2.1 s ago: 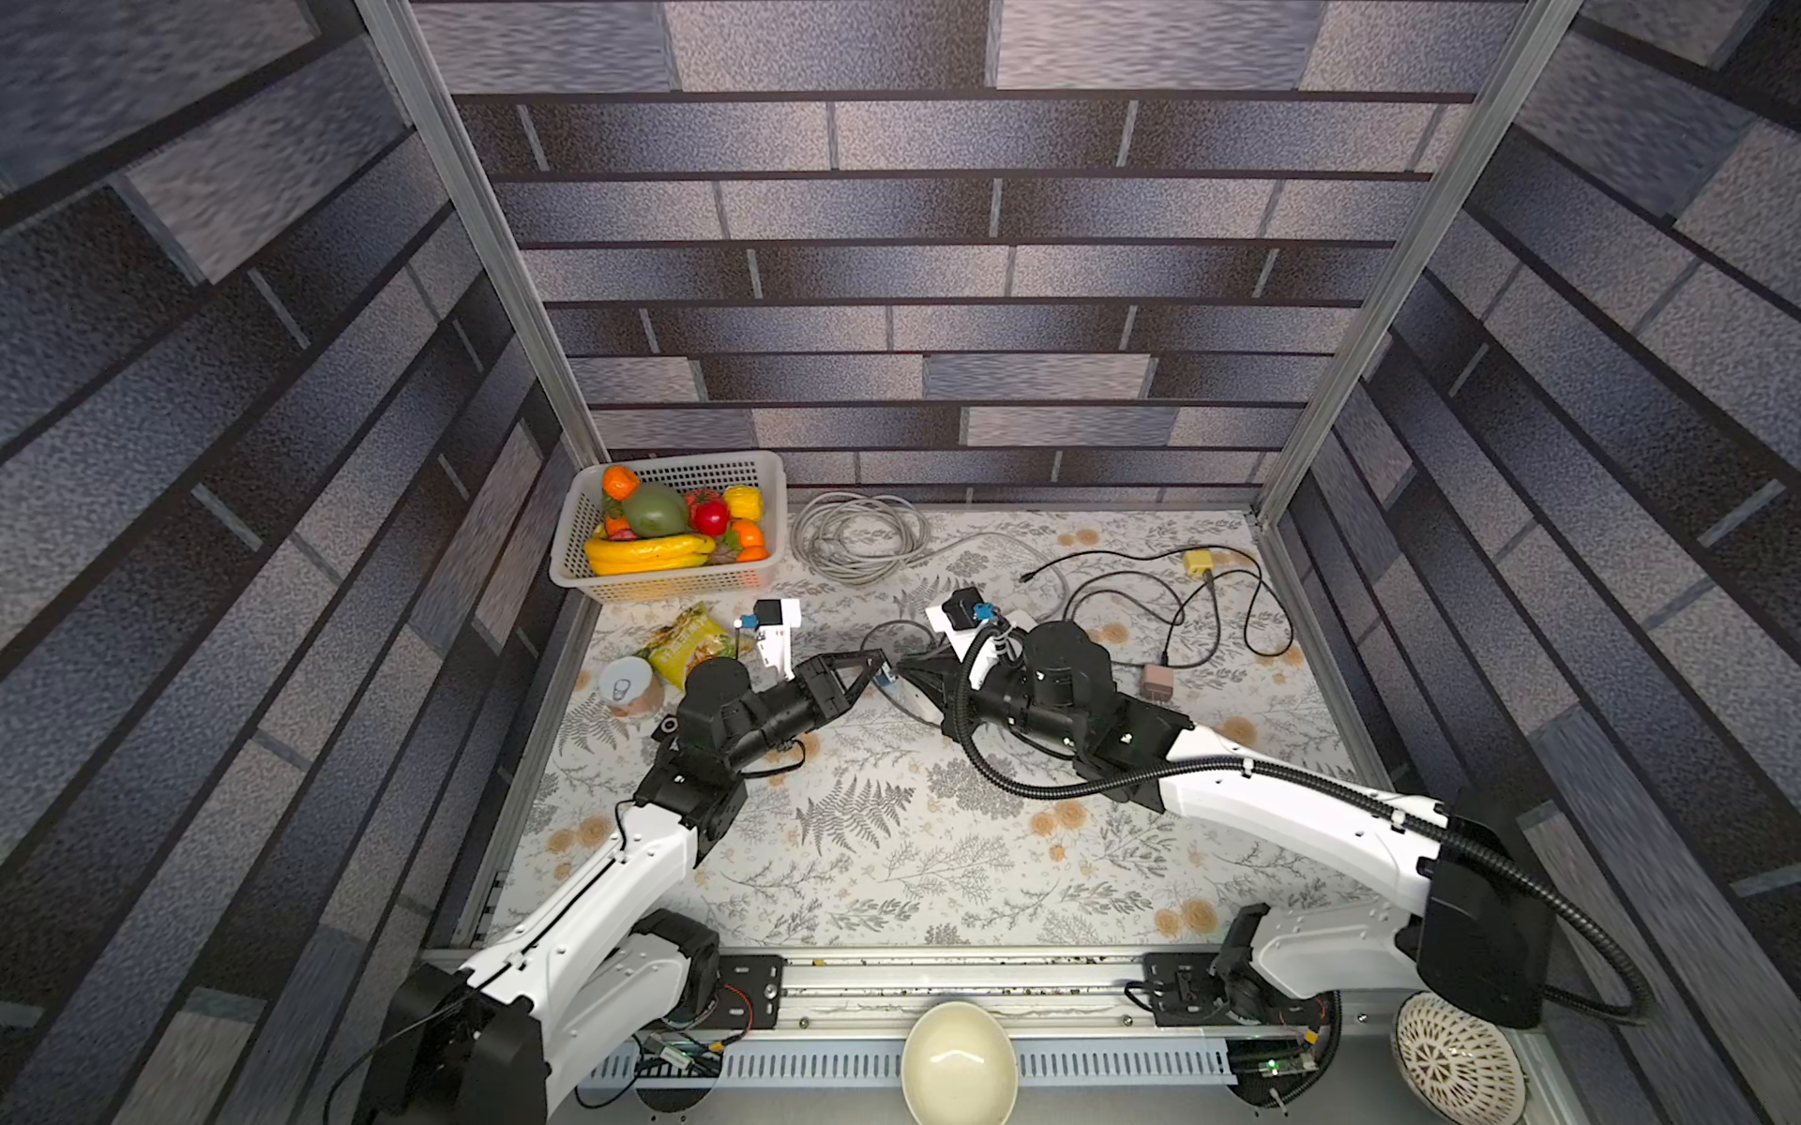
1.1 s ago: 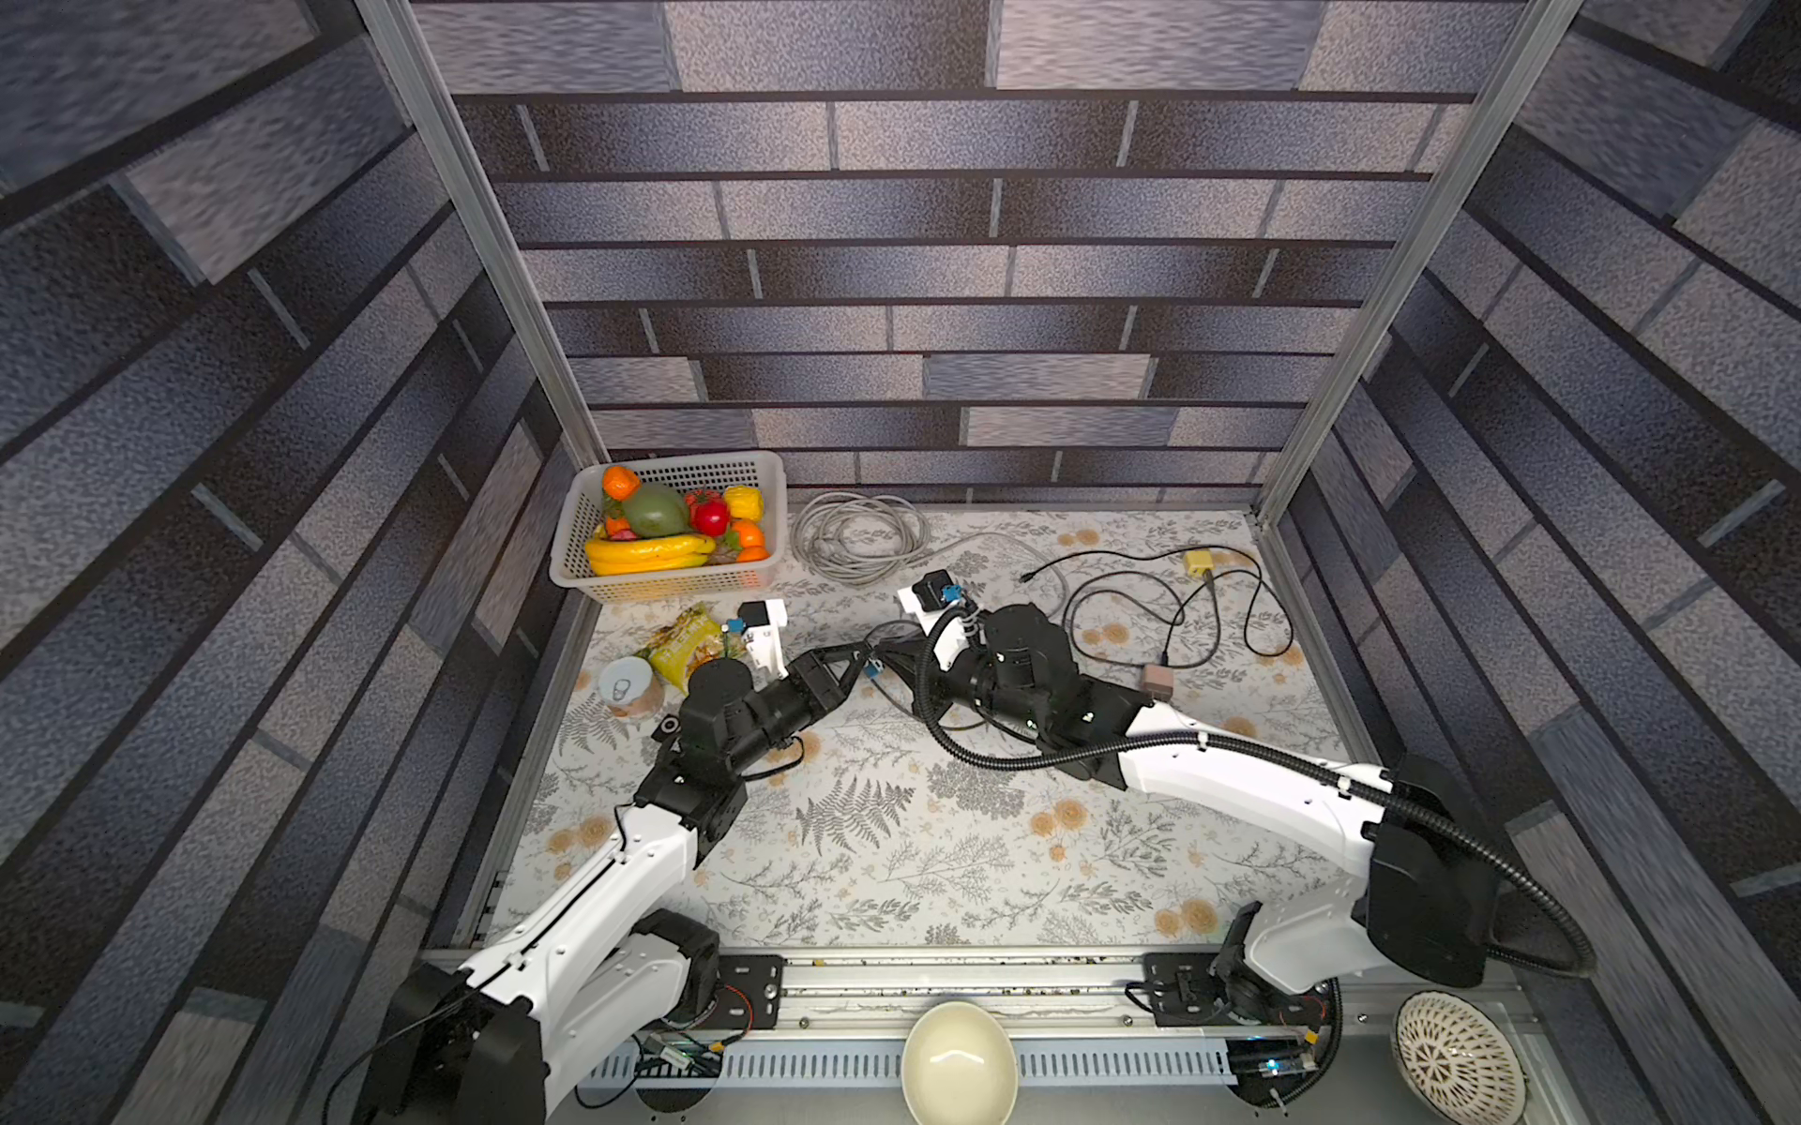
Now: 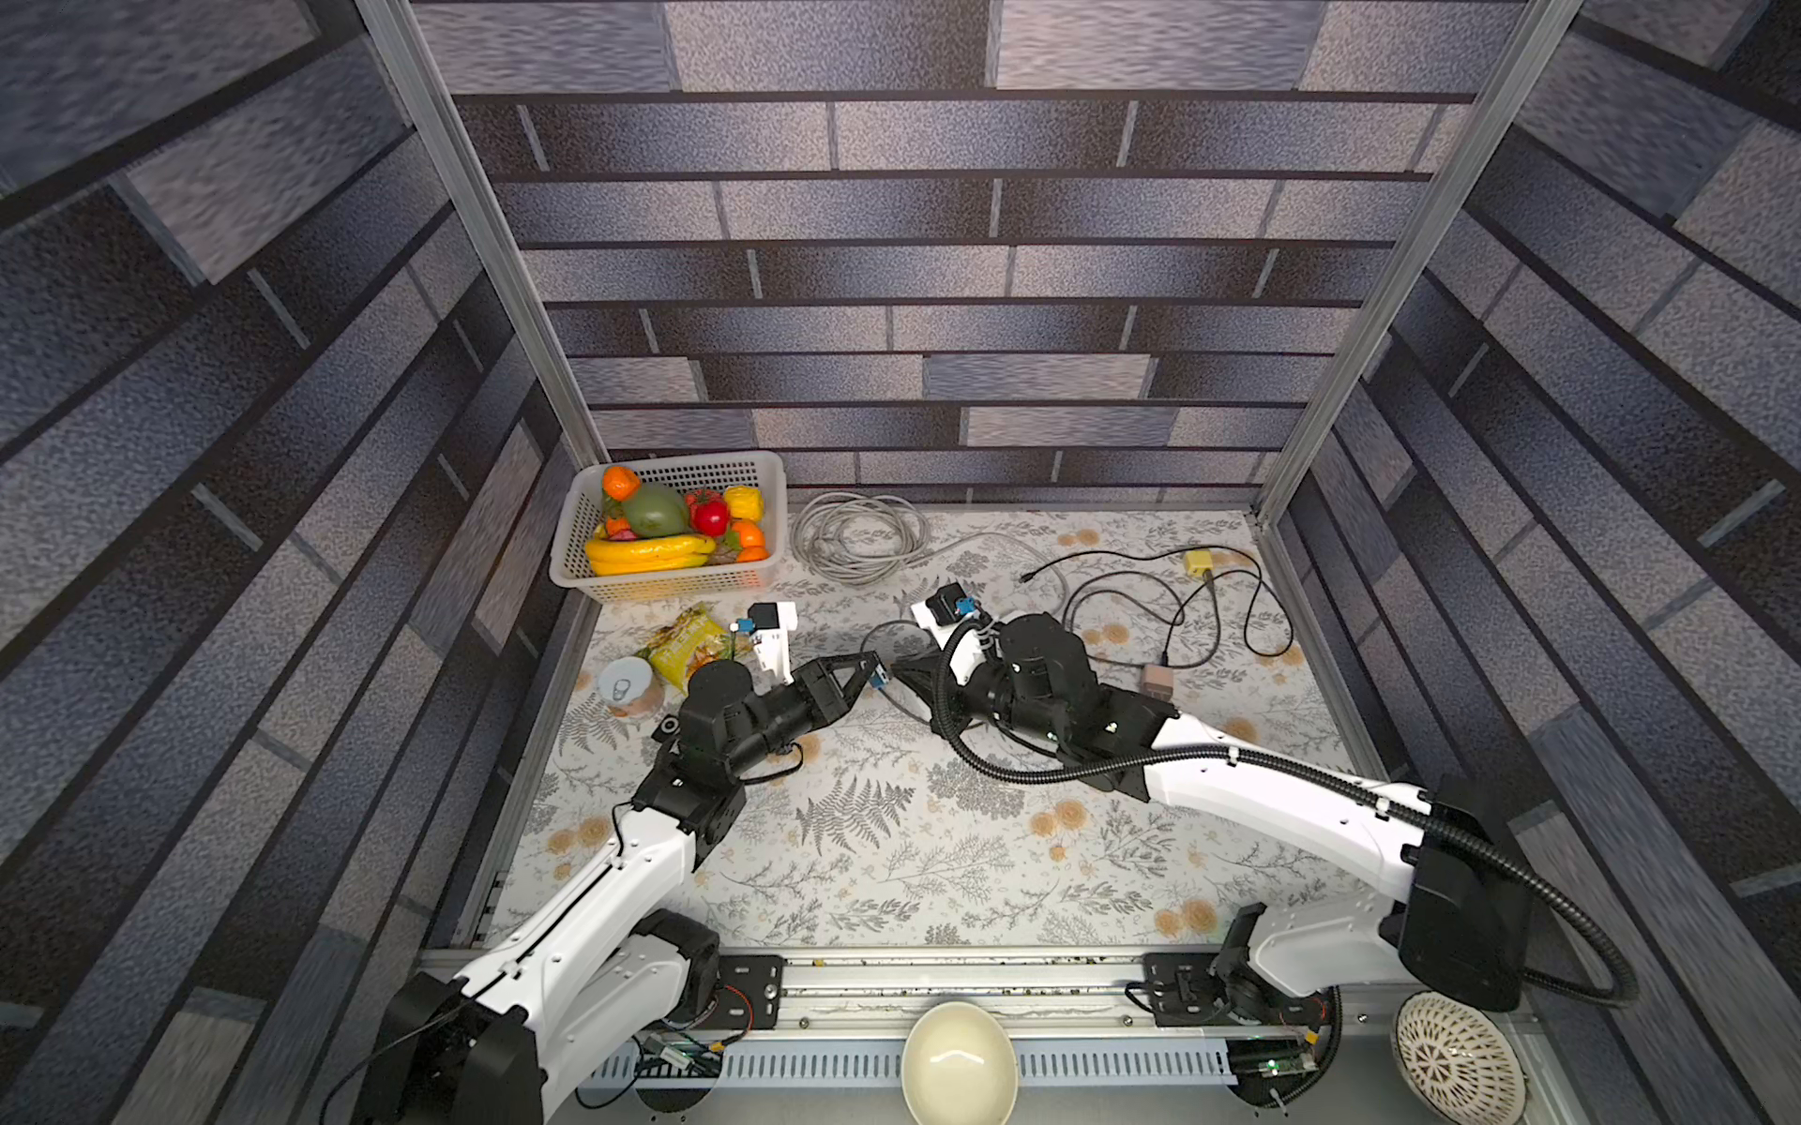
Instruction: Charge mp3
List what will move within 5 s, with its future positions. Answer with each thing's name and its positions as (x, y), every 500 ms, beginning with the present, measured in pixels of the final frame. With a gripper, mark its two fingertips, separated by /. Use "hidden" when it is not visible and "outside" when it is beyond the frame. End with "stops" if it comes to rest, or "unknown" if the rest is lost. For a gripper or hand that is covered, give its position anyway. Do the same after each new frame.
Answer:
blue mp3 player: (881, 675) (878, 675) (872, 675) (867, 667) (867, 667) (863, 670) (860, 673) (863, 676) (887, 682) (882, 683) (831, 717)
robot's left gripper: (868, 663)/(878, 658) (867, 663)/(877, 658) (863, 662)/(873, 657) (859, 653)/(868, 648) (859, 653)/(867, 647) (856, 659)/(864, 652) (855, 661)/(864, 653) (850, 664)/(859, 655) (876, 673)/(885, 666) (879, 660)/(887, 654) (812, 710)/(829, 701)
robot's right gripper: (892, 670)/(895, 668) (891, 670)/(892, 669) (884, 670)/(886, 669) (879, 660)/(881, 658) (882, 661)/(884, 659) (875, 671)/(877, 669) (874, 672)/(875, 670) (868, 673)/(869, 671) (884, 683)/(893, 676) (904, 716)/(937, 688) (969, 703)/(1017, 684)

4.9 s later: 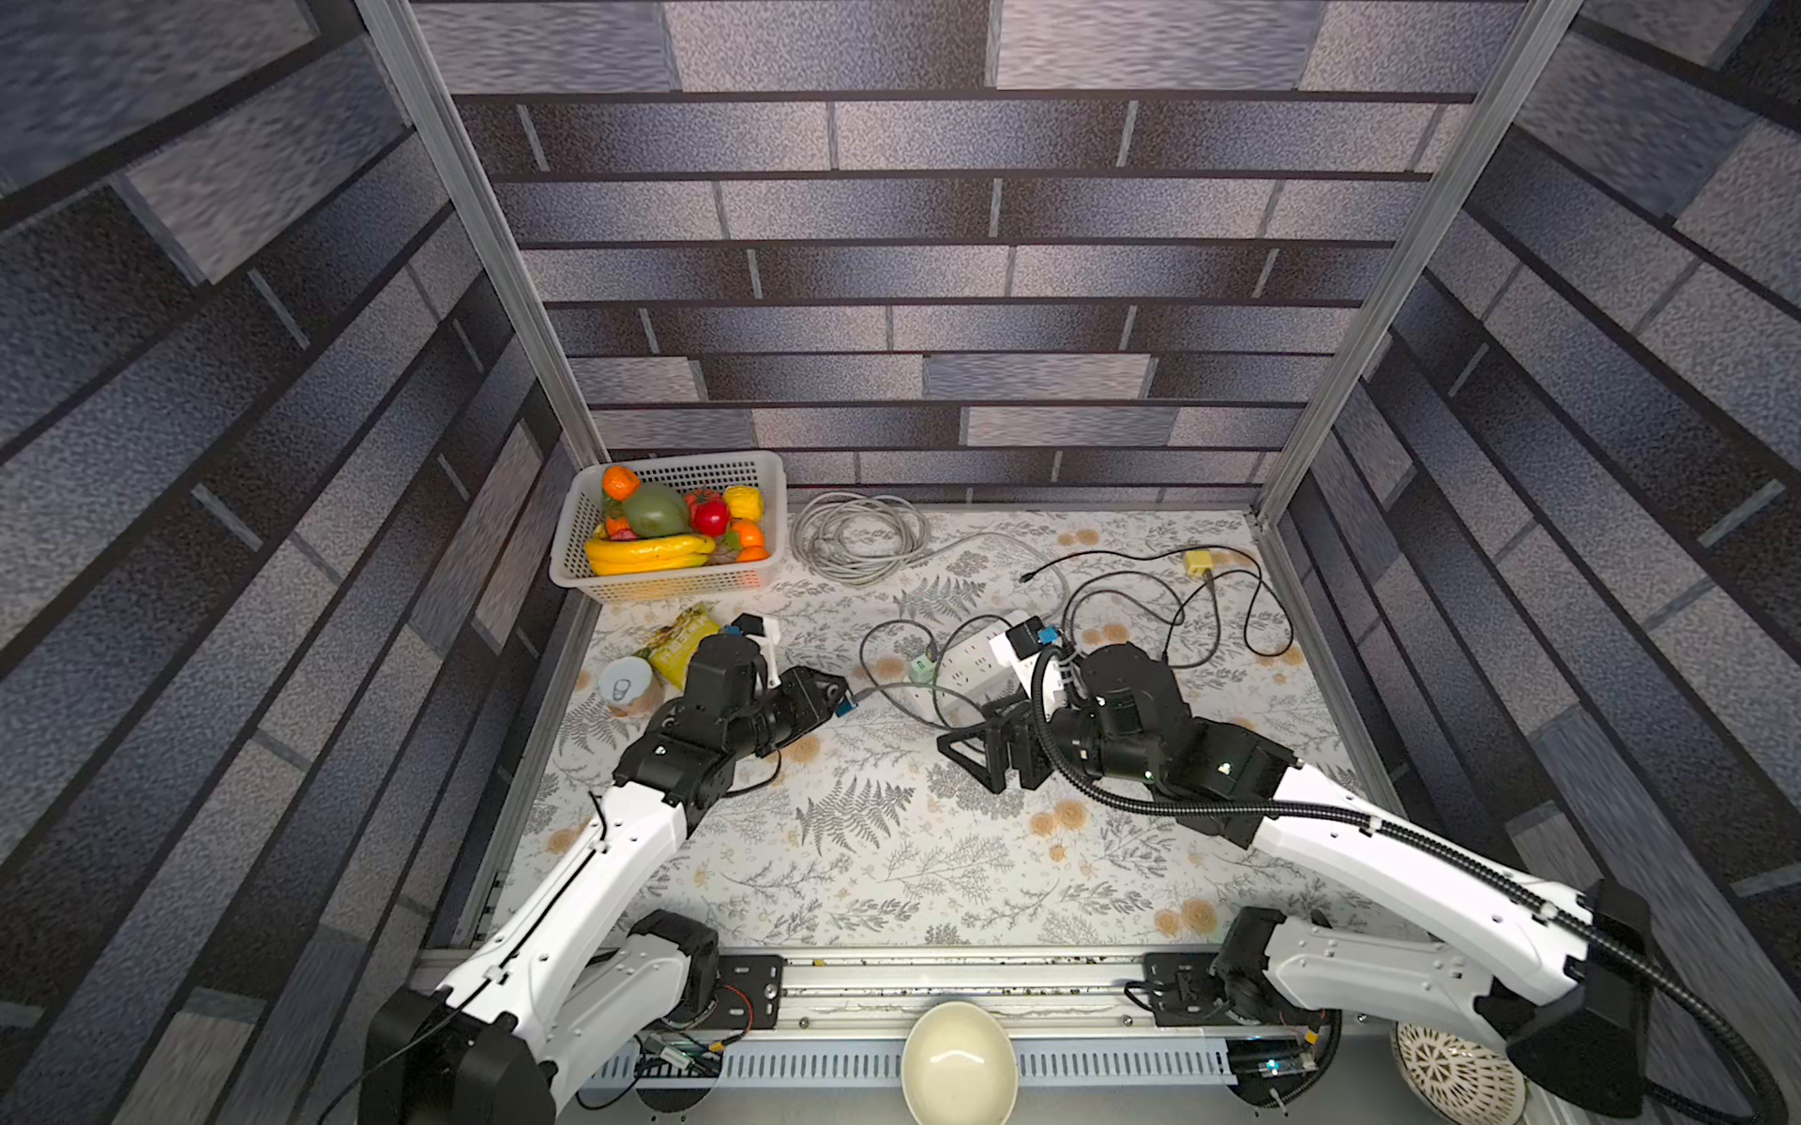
blue mp3 player: (844, 703) (779, 771) (769, 759) (765, 754) hidden hidden hidden hidden hidden hidden hidden
grey charging cable: (934, 672) (920, 712) stops
pink charger plug: hidden (1157, 683) (1157, 683) (1134, 674) (1085, 651) (1066, 645) (1059, 640) (1052, 637) (1040, 631) (1012, 631) (1003, 653)
black cable of pink charger: (1131, 588) (1131, 588) (1131, 588) (1122, 590) (1099, 595) (1092, 596) stops
robot's left gripper: (830, 694)/(845, 684) (767, 759)/(787, 755) (752, 700)/(821, 690) (850, 655)/(913, 667) (1004, 653)/(1055, 688) (1042, 642)/(1076, 668) (1053, 647)/(1069, 657) (1051, 639)/(1064, 646) (1038, 639)/(1047, 647) (1009, 636)/(1016, 649) (999, 658)/(1004, 672)
robot's right gripper: (941, 738)/(984, 709) (1090, 638)/(1155, 650) (1133, 677)/(1184, 690) (1138, 664)/(1162, 671) (1065, 637)/(1088, 643) (1048, 640)/(1070, 647) (1040, 632)/(1060, 639) (1032, 625)/(1057, 638) (1025, 642)/(1064, 642) (1063, 627)/(1095, 583) (1020, 651)/(1022, 597)

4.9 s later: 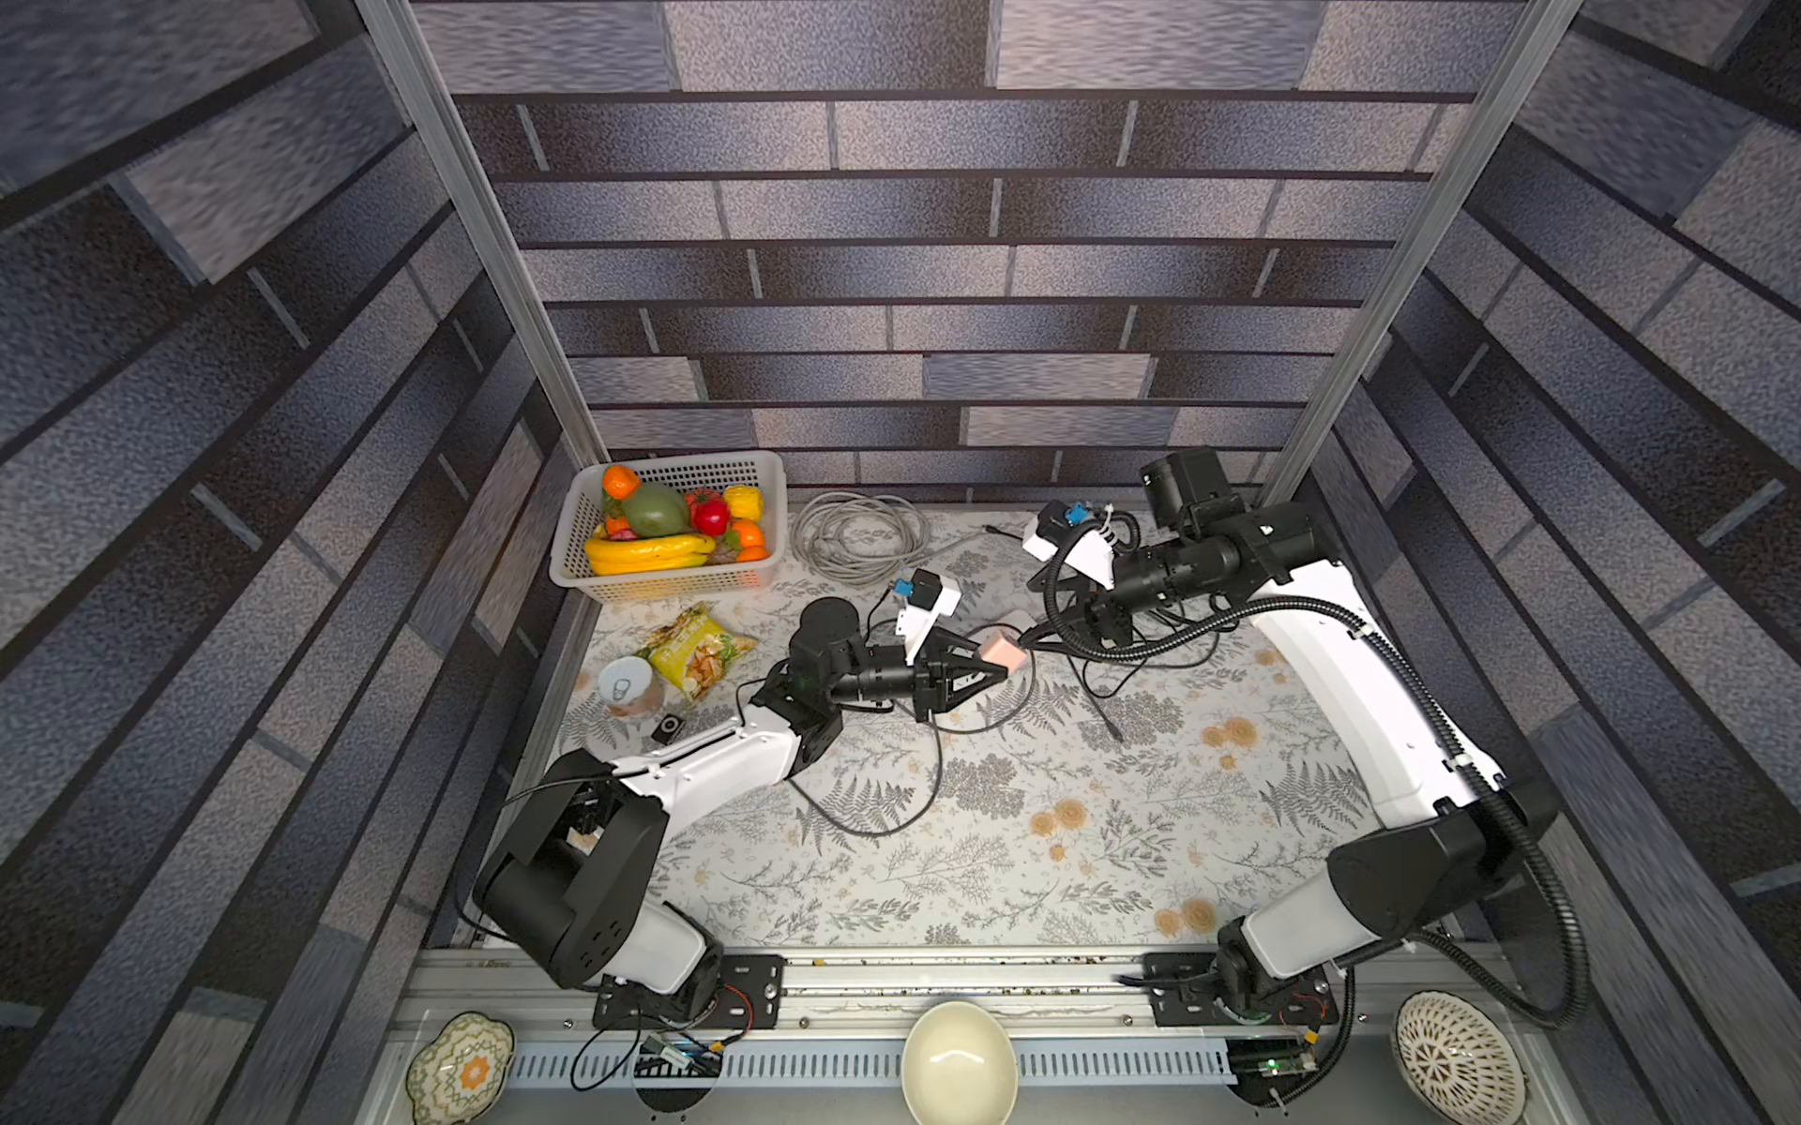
pink charger plug: (1005, 652) (996, 656) (990, 664) (981, 673) (977, 678) hidden hidden hidden hidden hidden hidden
robot's left gripper: (999, 657)/(1005, 672) (997, 662)/(1002, 677) (991, 668)/(997, 685) (986, 678)/(992, 695) (925, 641)/(955, 683) (809, 648)/(867, 667) (781, 687)/(844, 696) (835, 727)/(875, 737) (919, 755)/(949, 763) (927, 756)/(952, 763) (917, 769)/(925, 772)
robot's right gripper: (1024, 644)/(1030, 591) (1007, 666)/(1003, 620) (998, 672)/(994, 642) (990, 683)/(987, 665) (995, 689)/(995, 670) (1001, 614)/(1001, 596) (975, 613)/(972, 596) (970, 629)/(966, 613) (974, 624)/(971, 608) stops

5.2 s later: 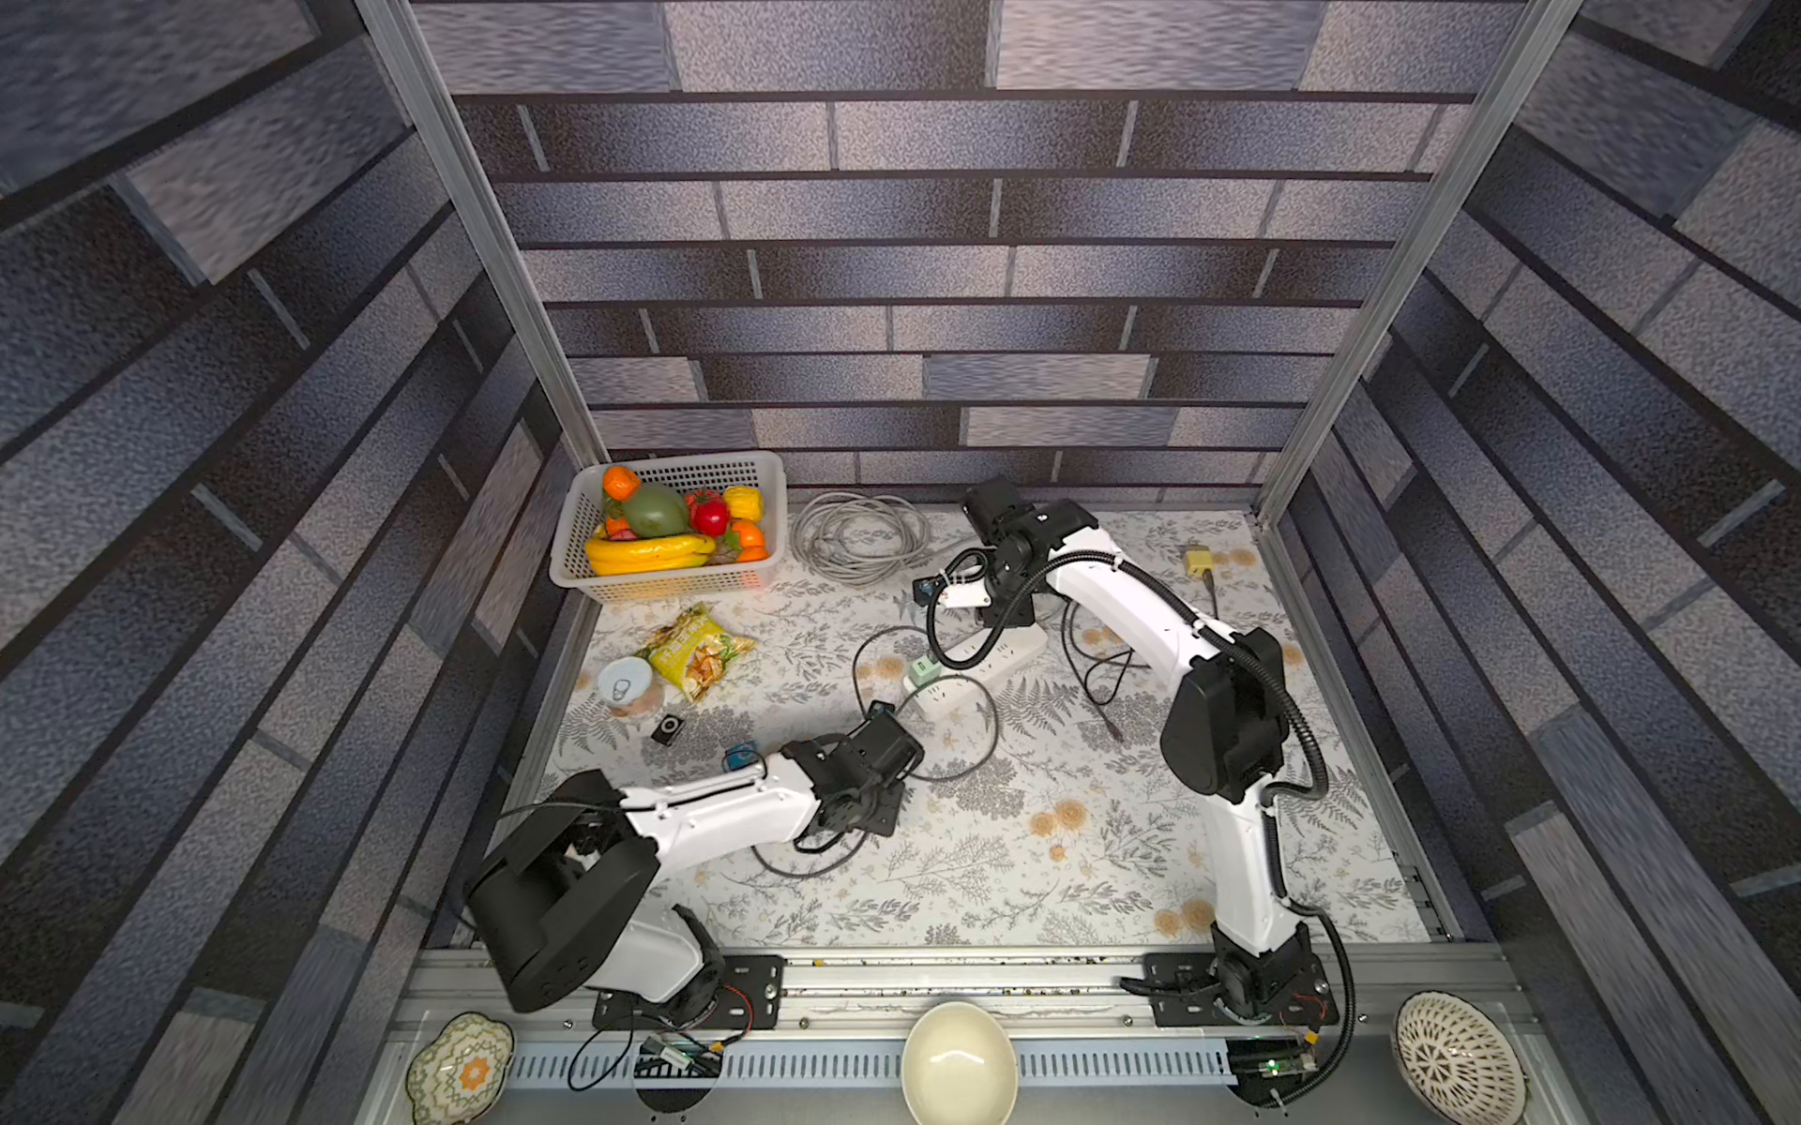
robot's left gripper: (867, 798)/(875, 801) (783, 783)/(789, 782) (784, 756)/(820, 750) (762, 746)/(803, 740) (761, 742)/(814, 738) (767, 741)/(823, 742) (769, 738)/(825, 740) (765, 736)/(824, 739) (759, 729)/(820, 732) stops
robot's right gripper: (990, 615)/(988, 599) (975, 632)/(972, 616) (971, 636)/(967, 620) (976, 631)/(972, 615) (984, 623)/(979, 607) (985, 631)/(979, 615) (990, 650)/(983, 635) stops

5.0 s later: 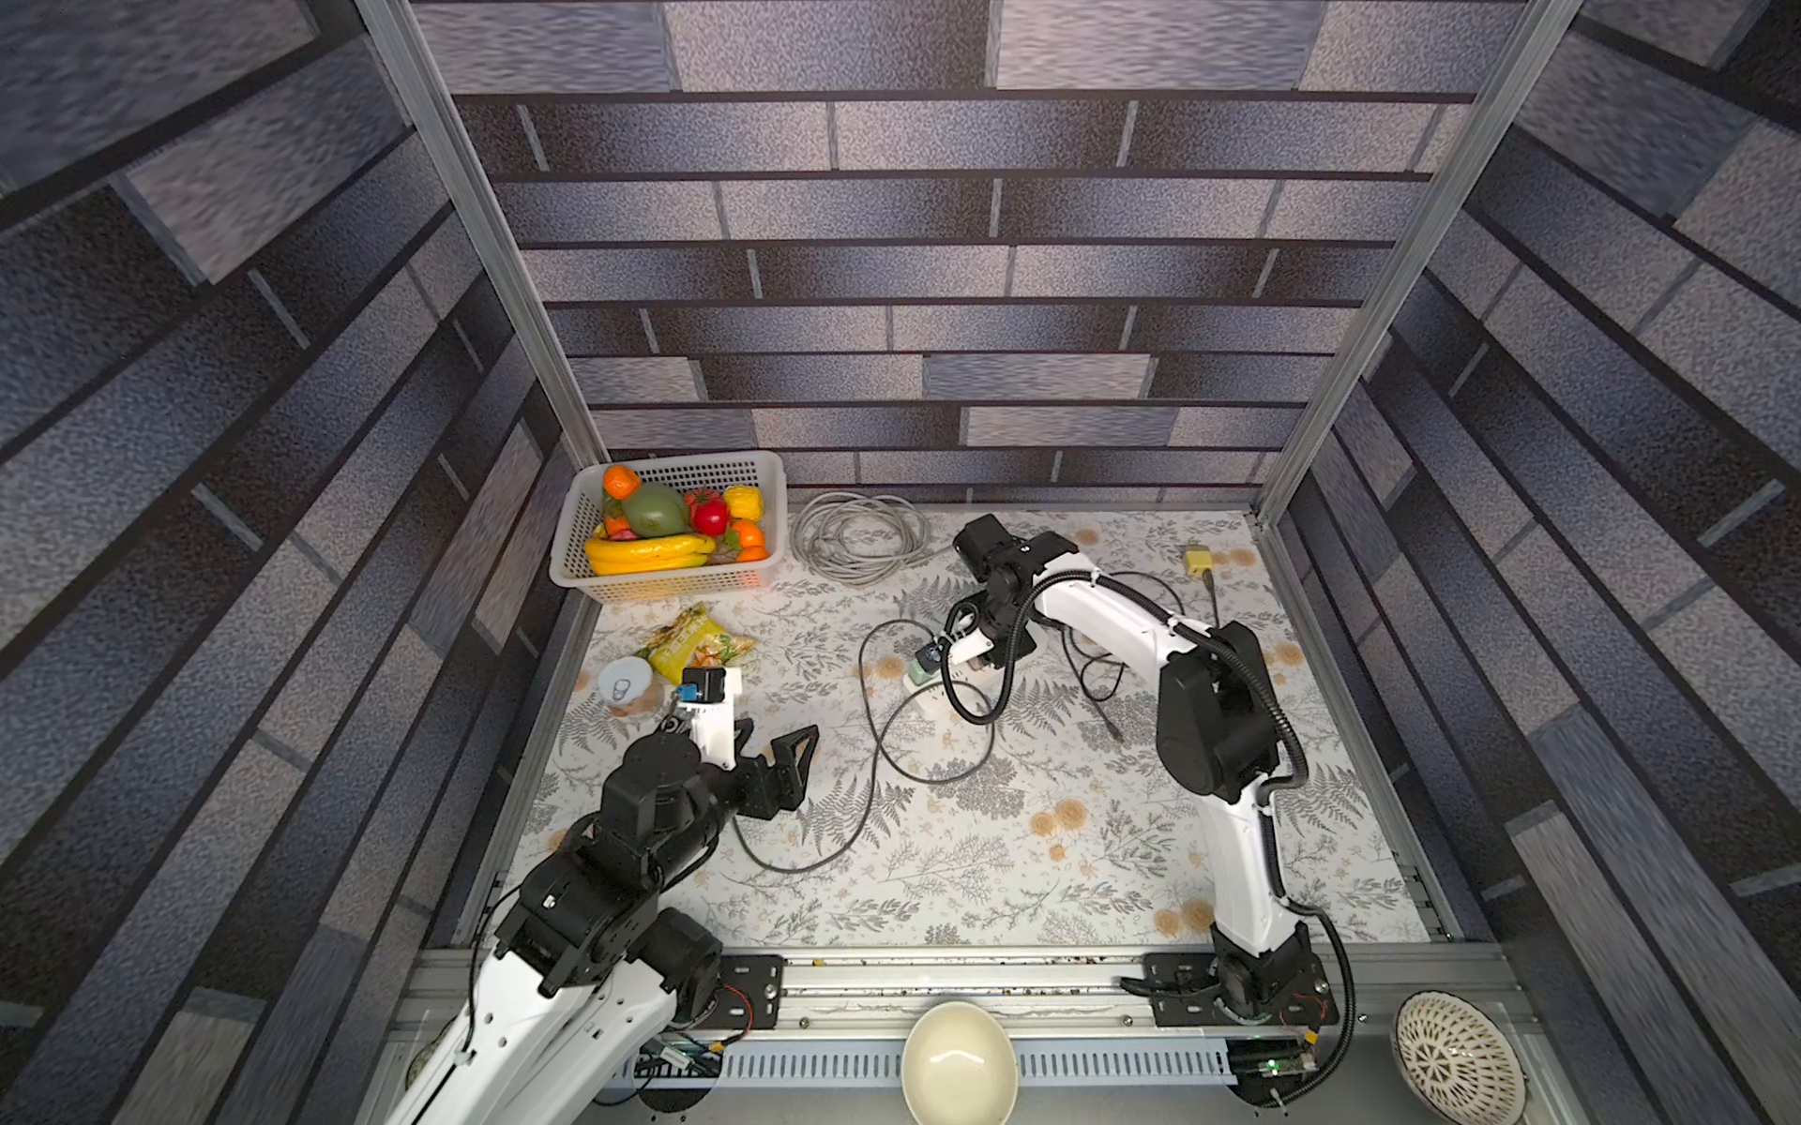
robot's left gripper: (755, 725)/(817, 733) (771, 728)/(830, 739) (772, 728)/(832, 741) (767, 728)/(828, 741) (817, 707)/(877, 724) (878, 698)/(940, 732) (872, 698)/(935, 731) (865, 695)/(929, 726) (861, 696)/(925, 727) (860, 699)/(923, 730) (895, 637)/(957, 653)
robot's right gripper: (986, 660)/(977, 646) (977, 662)/(968, 648) (964, 656)/(955, 632) (967, 640)/(961, 586) (1141, 583)/(1201, 582) (1176, 630)/(1193, 651) (1163, 631)/(1173, 649) (1174, 628)/(1186, 646) (1172, 643)/(1178, 654) (1188, 629)/(1189, 630) (1198, 566)/(1198, 567)

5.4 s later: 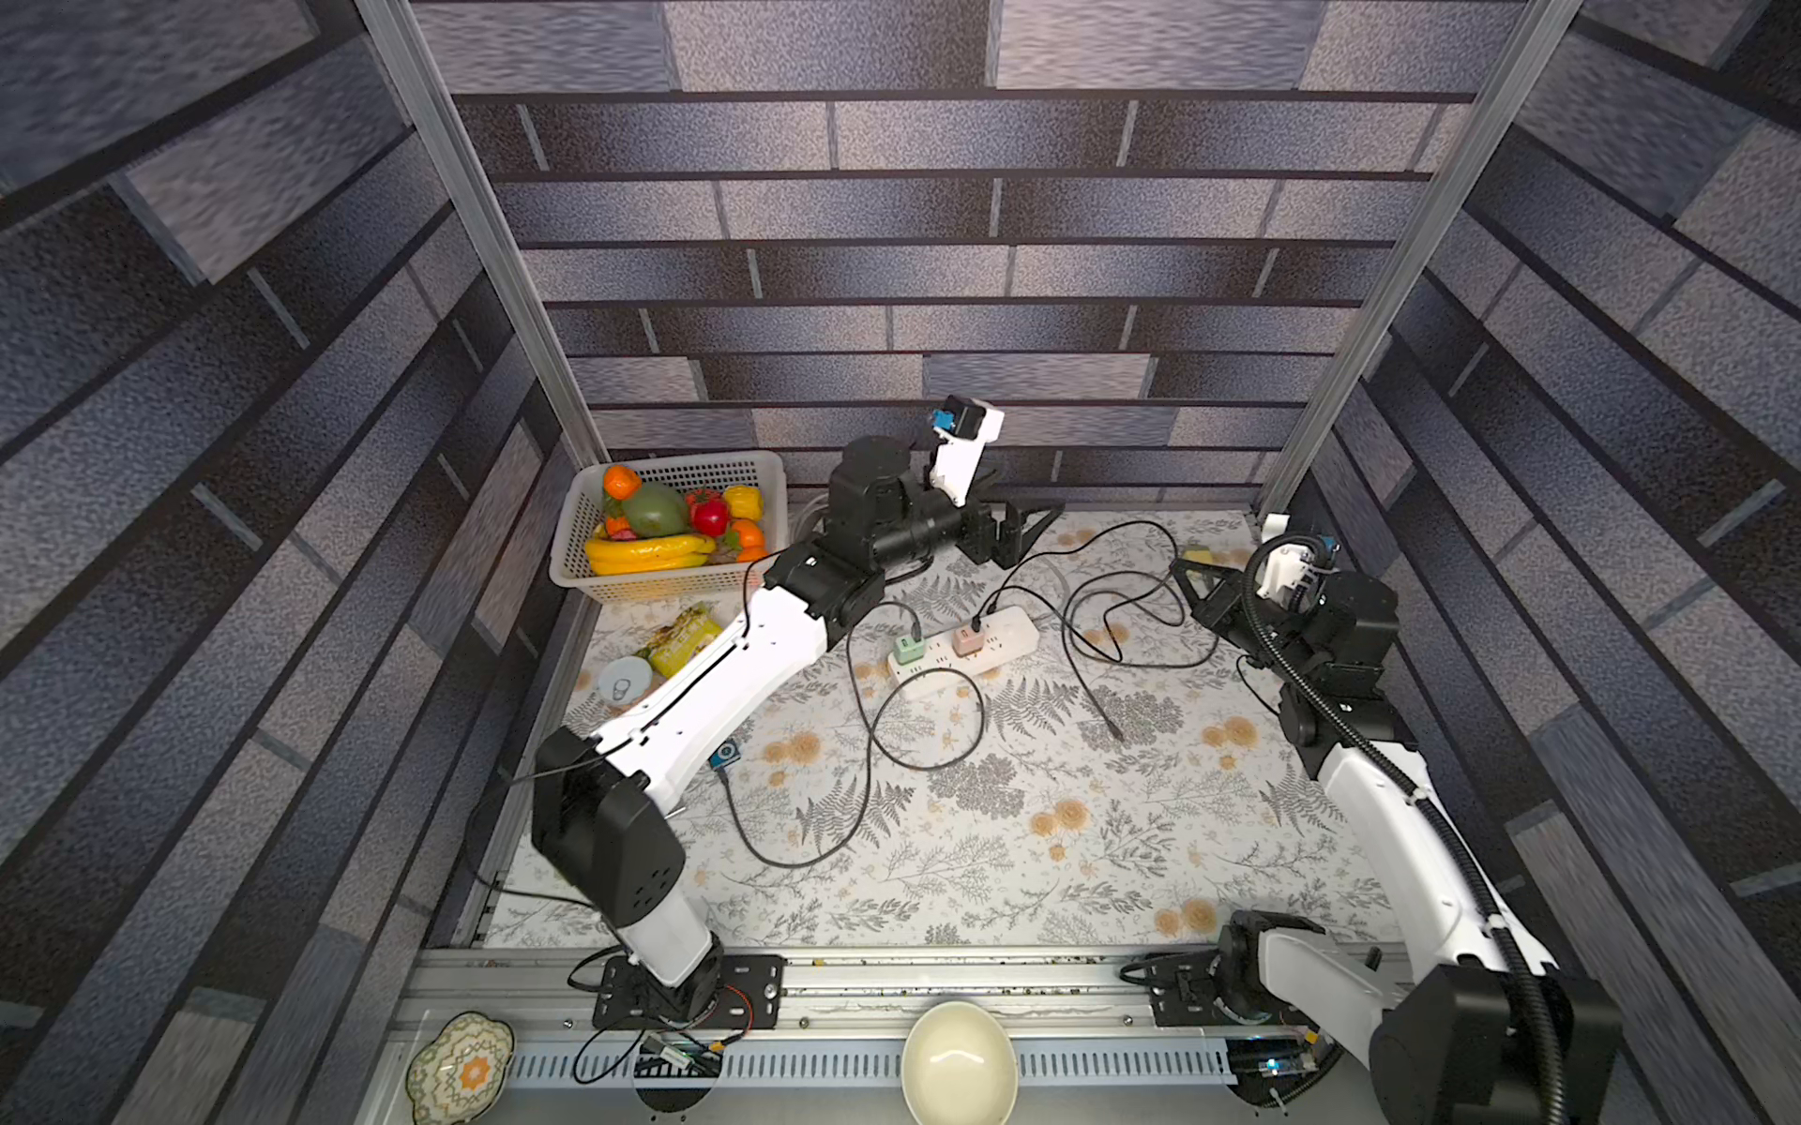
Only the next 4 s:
robot's left gripper: (1004, 467)/(1058, 505) (1050, 514)/(1083, 559) (1063, 527)/(1080, 551) (987, 536)/(989, 538) (986, 470)/(988, 472) (976, 526)/(978, 529) (1002, 544)/(1004, 547) (1020, 571)/(1021, 574) (889, 555)/(953, 588)
robot's right gripper: (1174, 562)/(1175, 563) (1165, 563)/(1165, 564) (1167, 554)/(1167, 554) (1191, 557)/(1191, 557) (1169, 556)/(1182, 576) (1177, 558)/(1178, 584) (1067, 573)/(1056, 601) (1070, 556)/(1064, 569) (1148, 530)/(1147, 532)

